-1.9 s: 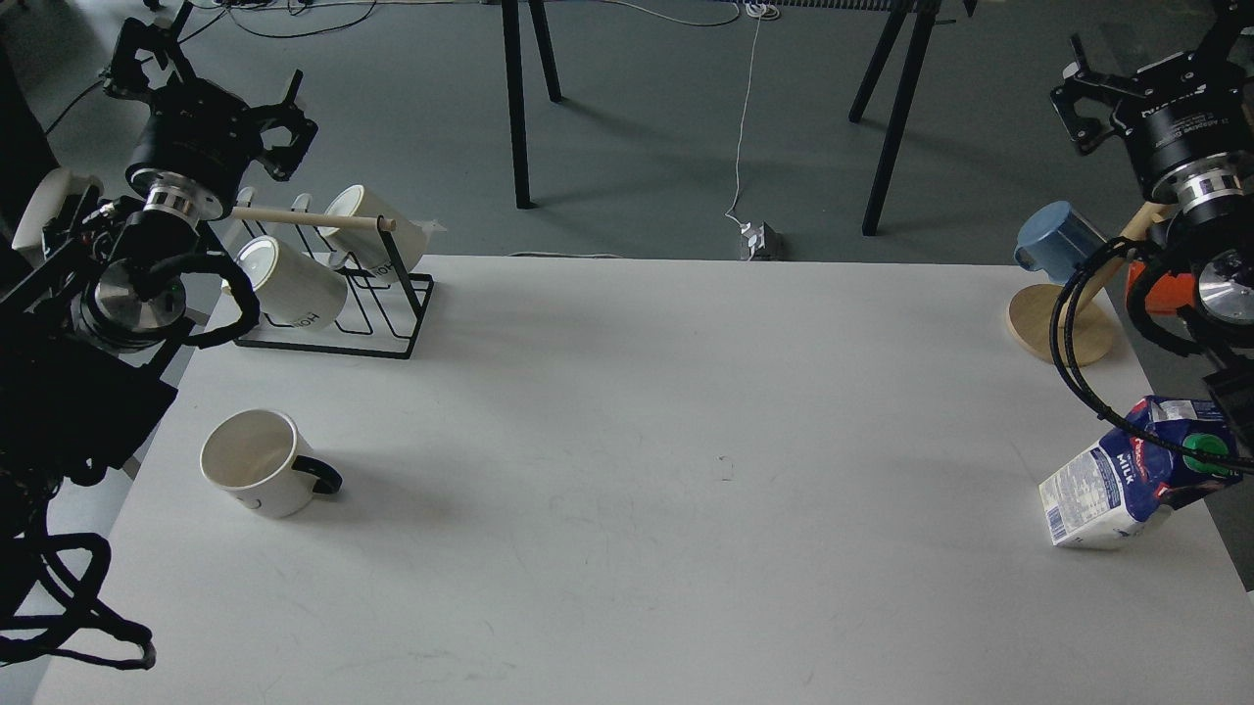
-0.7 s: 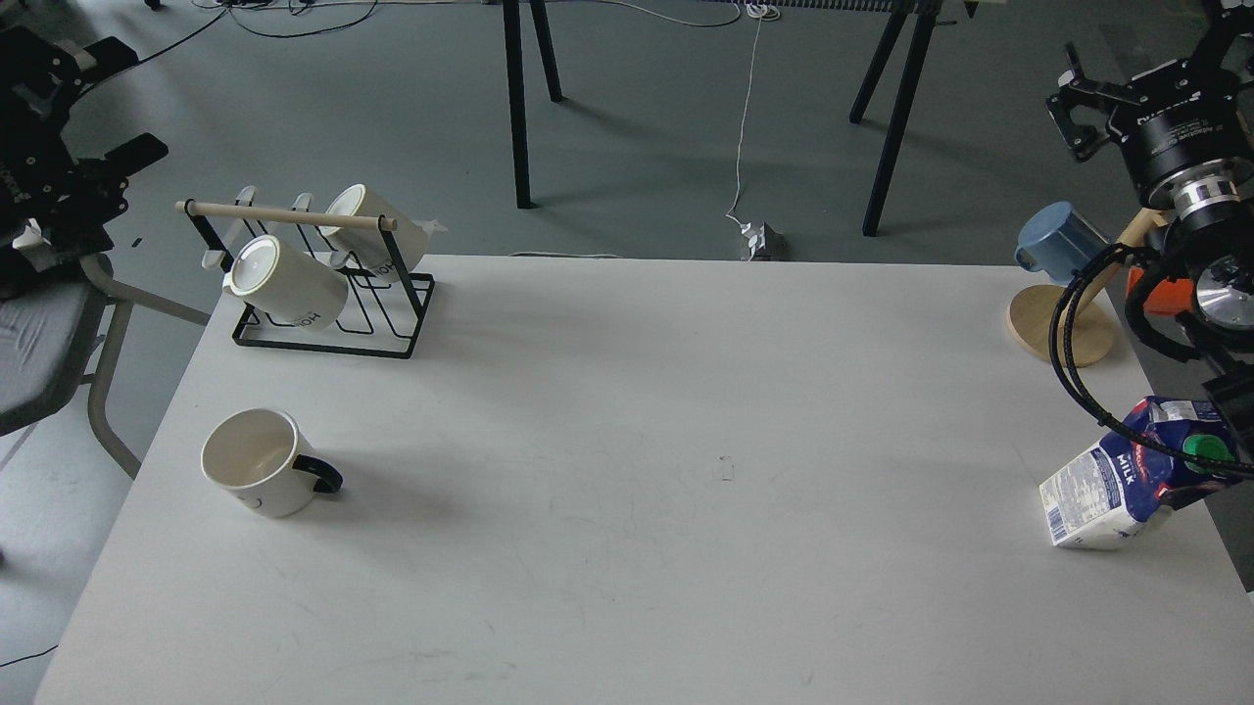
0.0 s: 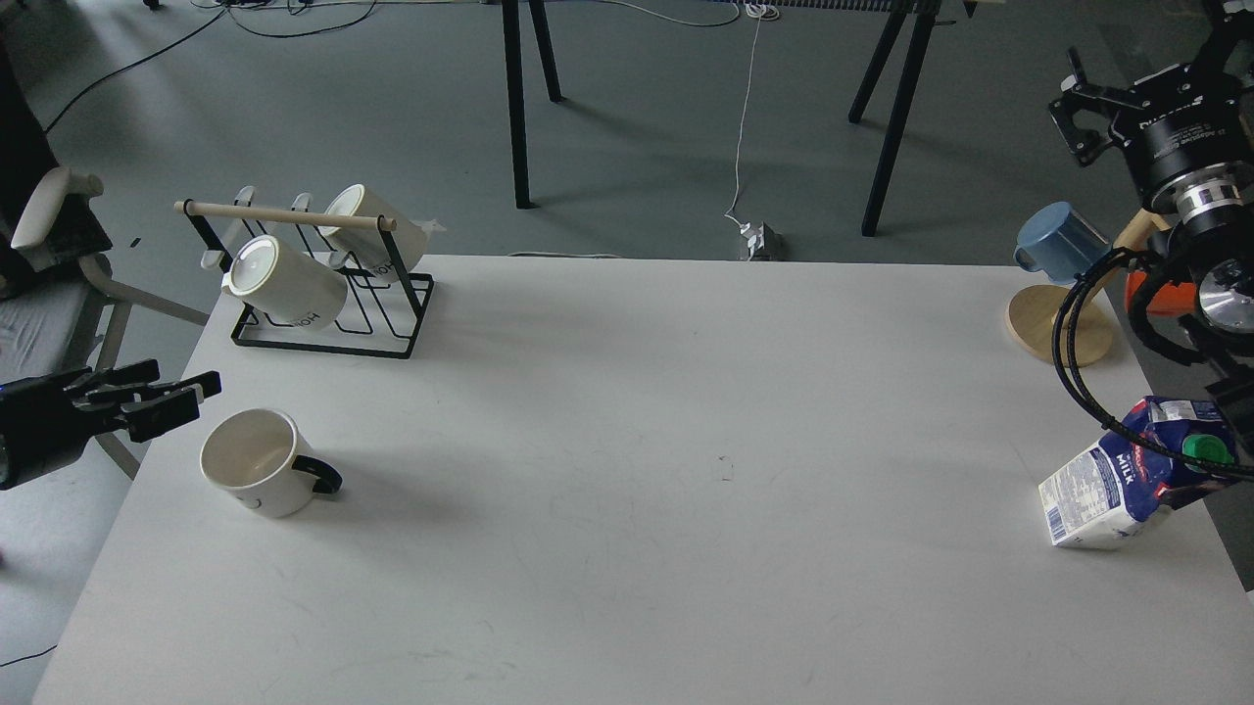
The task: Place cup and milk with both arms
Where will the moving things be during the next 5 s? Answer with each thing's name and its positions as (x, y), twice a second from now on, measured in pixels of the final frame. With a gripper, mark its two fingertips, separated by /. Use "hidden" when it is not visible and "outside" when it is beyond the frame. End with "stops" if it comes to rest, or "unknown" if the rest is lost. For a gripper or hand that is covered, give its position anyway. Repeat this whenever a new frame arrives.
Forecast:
white mug with black handle: (264, 462) (264, 462) (257, 463) (320, 435) (510, 427) (664, 463) (691, 472) stops
robot's left gripper: (206, 386)/(149, 379) (242, 435)/(198, 424) (213, 443)/(210, 442) (248, 401)/(245, 400) (466, 373)/(464, 371) (662, 429)/(660, 425) (685, 436)/(679, 428) (690, 453)/(660, 415) (681, 257)/(630, 264) outside outside
robot's right gripper: (1189, 8)/(1071, 63) (1189, 8)/(1071, 63) (1198, 8)/(1079, 63) (1198, 9)/(1079, 64) (1208, 15)/(1089, 72) outside/(1155, 55) outside/(1160, 50) outside/(1159, 50) outside/(1168, 33) outside/(1223, 90) outside

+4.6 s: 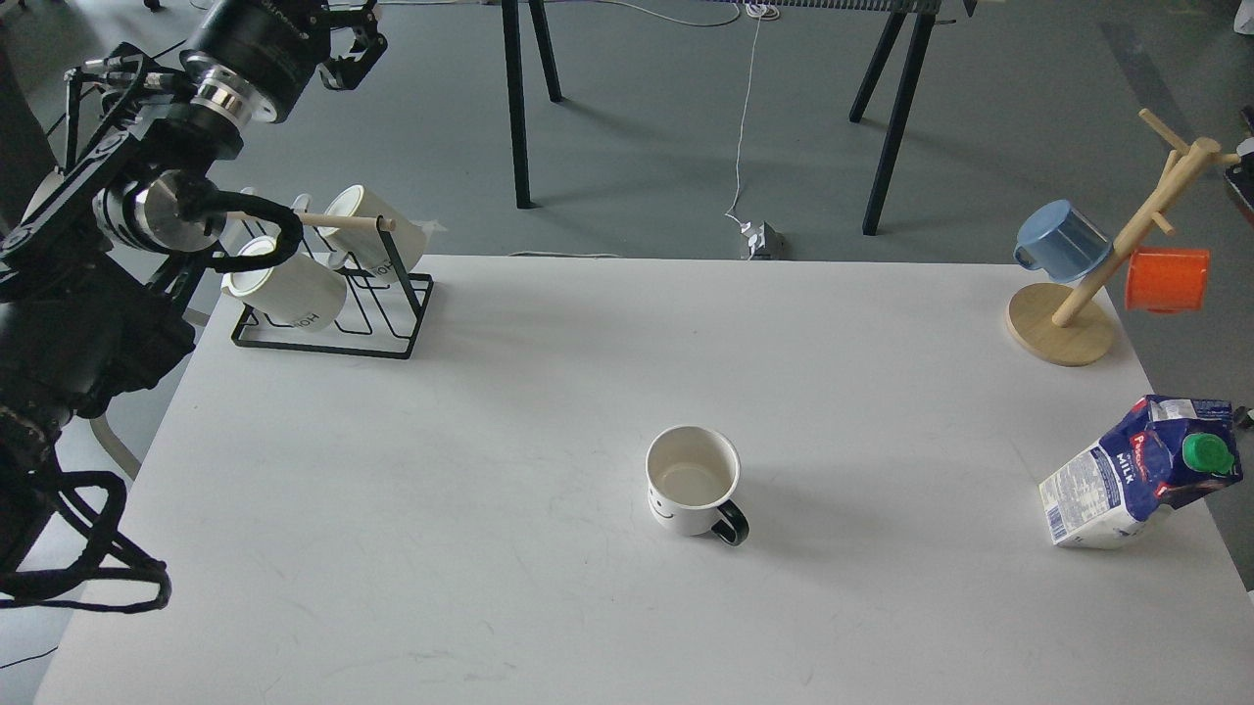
robot's left gripper: outside outside outside outside outside outside/(263, 5) outside/(262, 8) outside/(263, 10) outside/(249, 6) stops
robot's right gripper: outside/(1252, 134) outside outside (1216, 549)/(1118, 587) (1213, 523)/(1112, 558) (1231, 511)/(1125, 541) (1207, 517)/(1103, 543) (1217, 498)/(1111, 522) (1213, 505)/(1107, 528) (1242, 510)/(1132, 530) outside/(1142, 502)

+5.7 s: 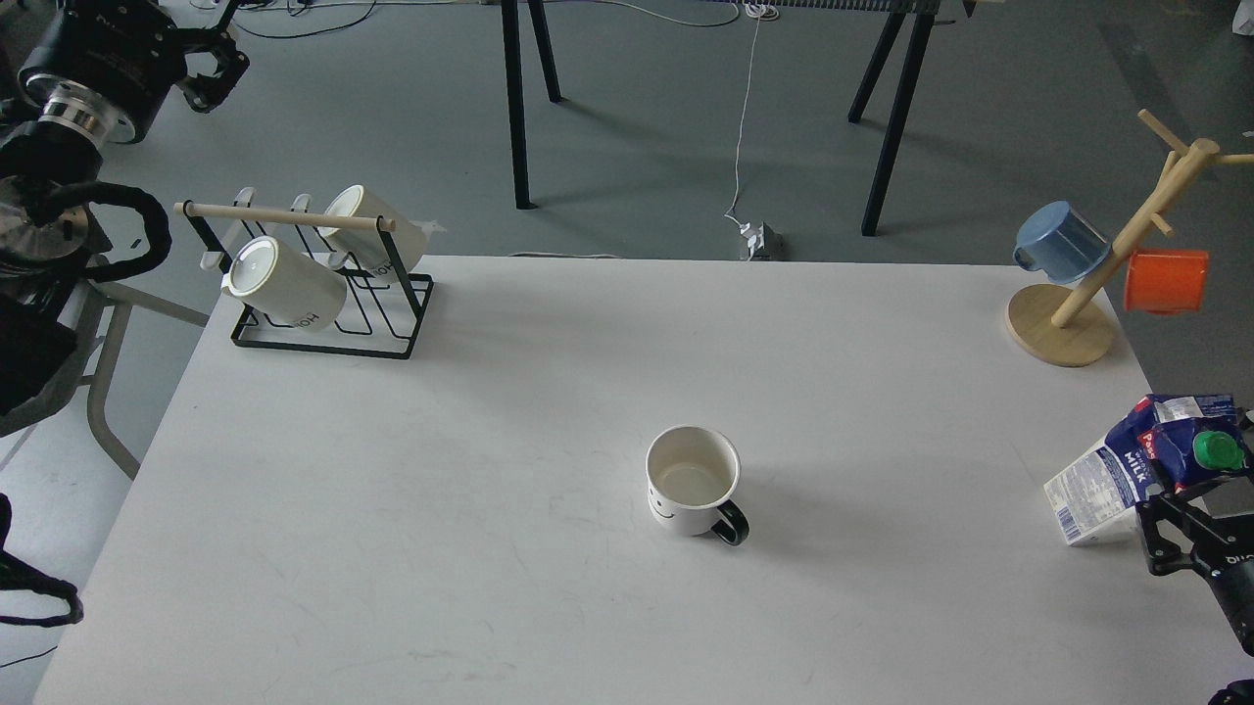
blue and white milk carton: (1146, 468) (1106, 454) (947, 406) (804, 380) (788, 400) (784, 409) (785, 422) (791, 437) (790, 446) stops
robot's left gripper: outside/(250, 19) outside/(246, 24) outside/(219, 19) outside/(207, 21) stops
robot's right gripper: (1223, 466)/(1162, 475) (1166, 456)/(1120, 462) (957, 397)/(916, 407) (828, 378)/(788, 391) (825, 402)/(786, 413) (814, 401)/(774, 411) (828, 431)/(789, 441) (844, 442)/(783, 457) (855, 442)/(776, 462) (856, 447)/(773, 468) (918, 493)/(833, 522)

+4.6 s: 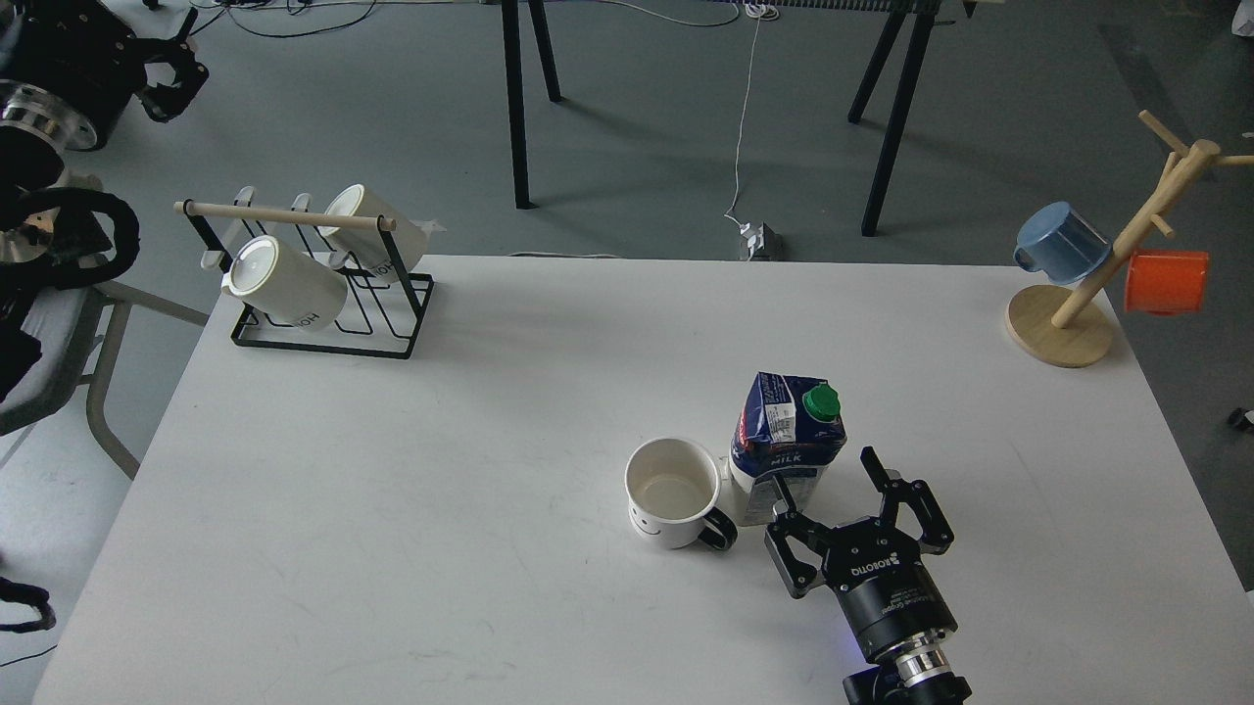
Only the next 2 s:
robot's left gripper: outside/(208, 31) outside/(206, 17) outside outside outside/(336, 53)
robot's right gripper: (860, 462)/(777, 484) (992, 484)/(900, 514) outside/(1135, 304) outside/(1247, 9) (1234, 31)/(1119, 100)

